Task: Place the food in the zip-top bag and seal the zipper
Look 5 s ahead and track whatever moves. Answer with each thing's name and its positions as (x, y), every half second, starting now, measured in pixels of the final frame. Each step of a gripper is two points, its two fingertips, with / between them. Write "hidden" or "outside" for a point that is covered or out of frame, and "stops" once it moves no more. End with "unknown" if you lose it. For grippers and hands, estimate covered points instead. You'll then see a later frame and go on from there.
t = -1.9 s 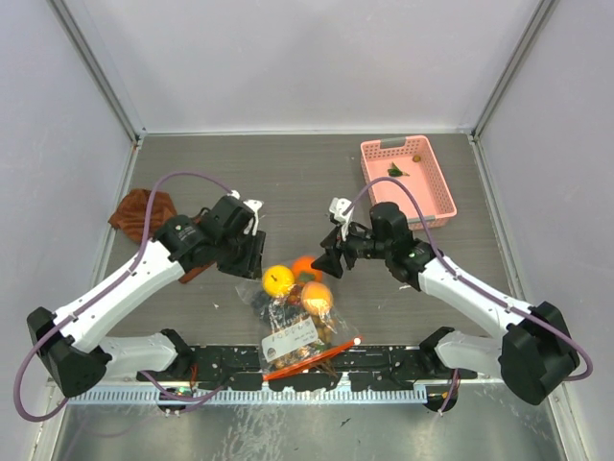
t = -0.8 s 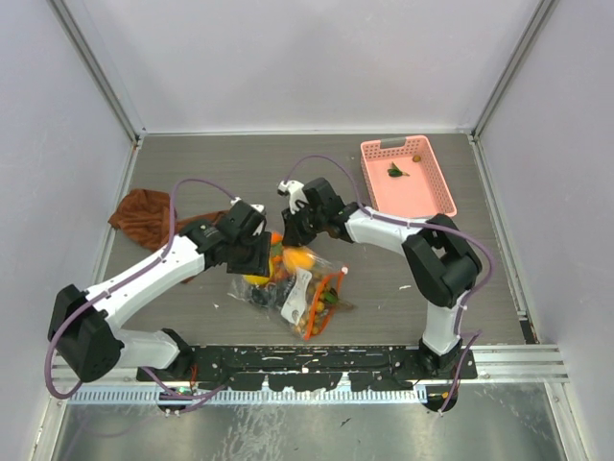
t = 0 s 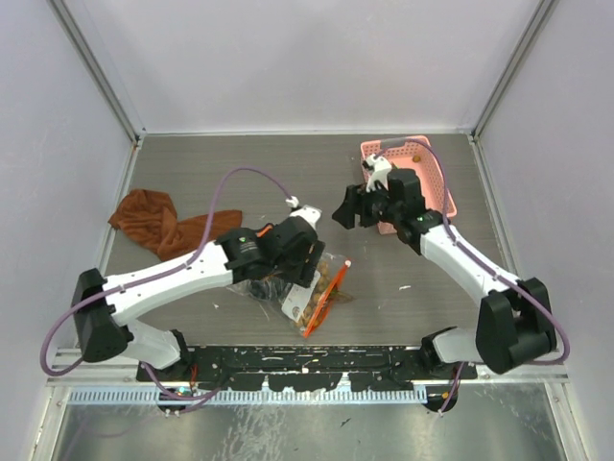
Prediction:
robot's left gripper: (289, 266)/(312, 276) (320, 266)/(342, 285) (322, 273)/(334, 291) (326, 278)/(327, 279) (325, 257)/(326, 257) (318, 242)/(319, 243) (319, 240)/(320, 240) (326, 227)/(327, 227) (325, 240)/(326, 240) (322, 238)/(323, 239) (305, 224)/(306, 224)
robot's right gripper: (333, 216)/(352, 211) (372, 232)/(395, 236) (375, 243)/(397, 250) (372, 253)/(394, 259) (368, 252)/(386, 255) (354, 262)/(366, 262) (341, 256)/(343, 256) (335, 228)/(336, 227) (322, 253)/(323, 253) (315, 251)/(325, 250) (331, 251)/(344, 243)

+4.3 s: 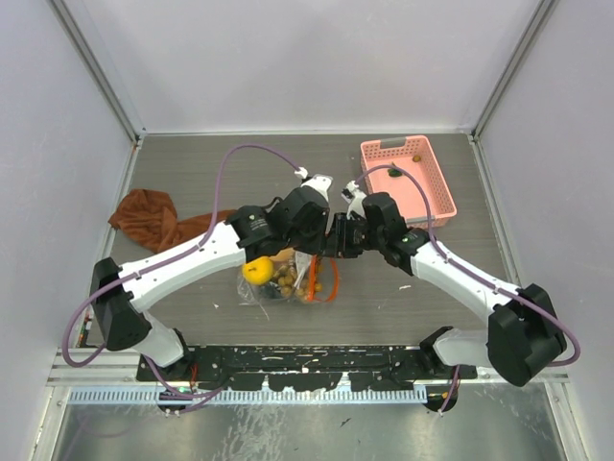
robot's left gripper: (325, 244)/(326, 244) (308, 226)/(309, 227) (305, 225)/(306, 225) (302, 225)/(303, 225) (282, 219)/(292, 220) (287, 228)/(304, 229) (301, 230)/(307, 231) (314, 230)/(315, 230) (305, 232)/(307, 233) (311, 241)/(315, 243) (294, 231)/(315, 239)
robot's right gripper: (316, 253)/(320, 252) (324, 250)/(337, 244) (334, 246)/(345, 239) (333, 243)/(333, 242) (327, 231)/(327, 231) stops

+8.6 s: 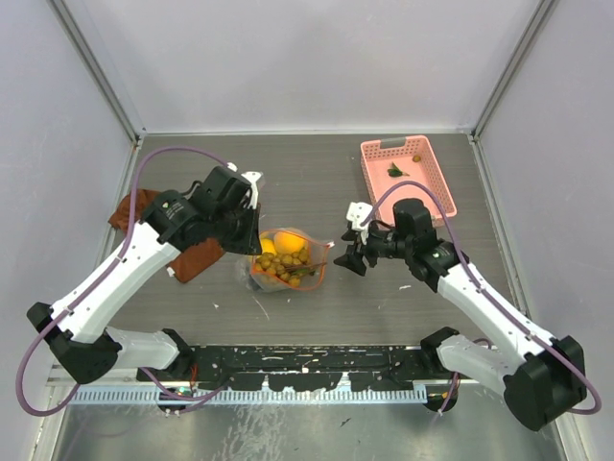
clear zip-top bag of fruit: (285, 260) (287, 259) (289, 258) (292, 257) (294, 256) (295, 255) (297, 255) stops
robot's left gripper: (260, 251)/(261, 251) (258, 249)/(259, 249) (248, 238)/(249, 238) (241, 229)/(254, 230) (253, 238)/(266, 243) (279, 247)/(285, 249) (309, 251)/(310, 252) (309, 250)/(313, 252) (301, 241)/(308, 245) (309, 244)/(311, 245) (325, 249)/(327, 250)
robot's right gripper: (334, 261)/(341, 238) (319, 261)/(321, 239) (317, 252)/(317, 252) (316, 244)/(317, 243) (314, 238)/(314, 238) (313, 239)/(313, 239) (311, 242)/(312, 242) (314, 238)/(314, 237) (316, 236)/(316, 236) (316, 237)/(316, 236) (327, 238)/(327, 237)

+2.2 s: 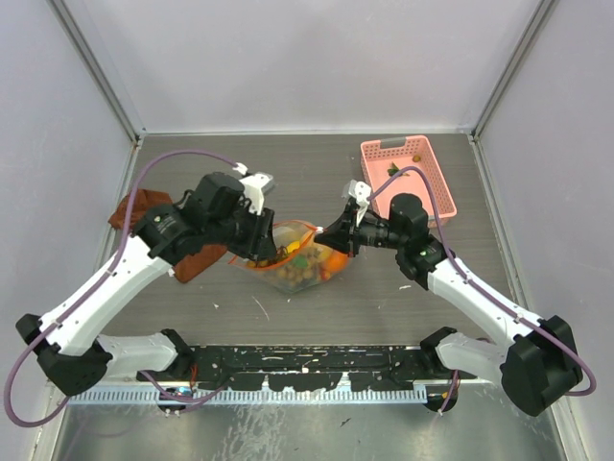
robot's left gripper: (264, 247)/(276, 252) (288, 248)/(291, 249) (312, 254)/(313, 255) (306, 247)/(311, 250) (300, 240)/(307, 244) (317, 246)/(319, 247) (326, 250)/(328, 251) (324, 250)/(328, 252) (318, 248)/(324, 250) (323, 247)/(325, 247) (330, 247)/(331, 247)
robot's right gripper: (314, 238)/(314, 238) (313, 241)/(313, 240) (312, 241)/(312, 241) (315, 237)/(315, 236) (316, 236)/(316, 236) (317, 236)/(317, 236) (330, 238)/(330, 238) stops

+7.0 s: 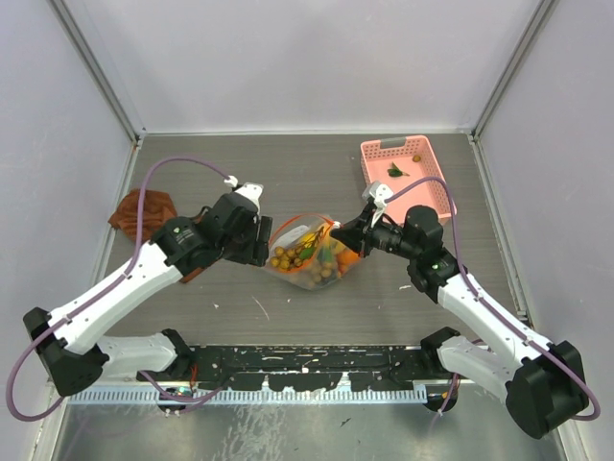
clear zip-top bag of fruit: (311, 253) (309, 253) (298, 256) (295, 256) (298, 255) (298, 255) (298, 255) (298, 255) (298, 255) (298, 259) (301, 261)
robot's left gripper: (244, 248)/(268, 254) (256, 257)/(259, 258) (242, 247)/(243, 247) (233, 251)/(238, 253) (244, 229)/(264, 236) (302, 215)/(318, 232) (334, 218)/(336, 233) (342, 228)/(342, 235) (339, 232)/(339, 235) (333, 232)/(333, 234) (310, 238)/(311, 240)

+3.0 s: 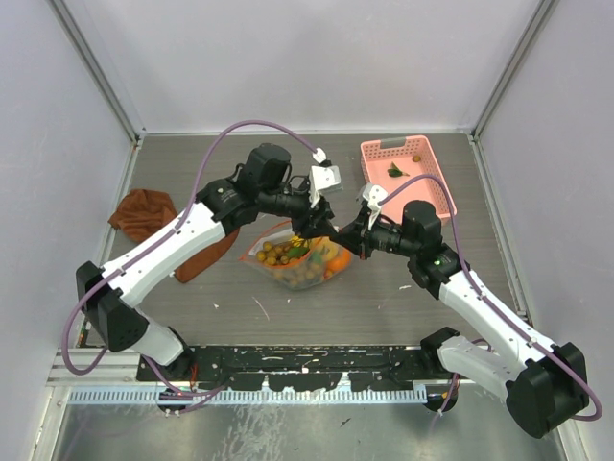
clear zip-top bag of fruit: (298, 255) (298, 255) (298, 255) (298, 258) (301, 261) (305, 258) (311, 252) (313, 244) (312, 234) (310, 229) (306, 225)
robot's left gripper: (334, 218)/(337, 233) (342, 228)/(342, 235) (339, 232)/(339, 235) (333, 232)/(333, 234) (310, 238)/(311, 240) (287, 244)/(288, 247) (262, 247)/(264, 249) (262, 244)/(264, 246) (265, 219)/(267, 220) (260, 233)/(262, 233) (248, 247)/(252, 247)
robot's right gripper: (331, 236)/(331, 236) (330, 237)/(330, 236) (331, 238)/(331, 238) (333, 237)/(334, 236) (339, 234)/(339, 233) (348, 230)/(349, 230) (361, 225)/(361, 225) (358, 223)/(358, 223) (348, 197)/(353, 196) (354, 182)/(373, 177) (376, 189)/(407, 184)

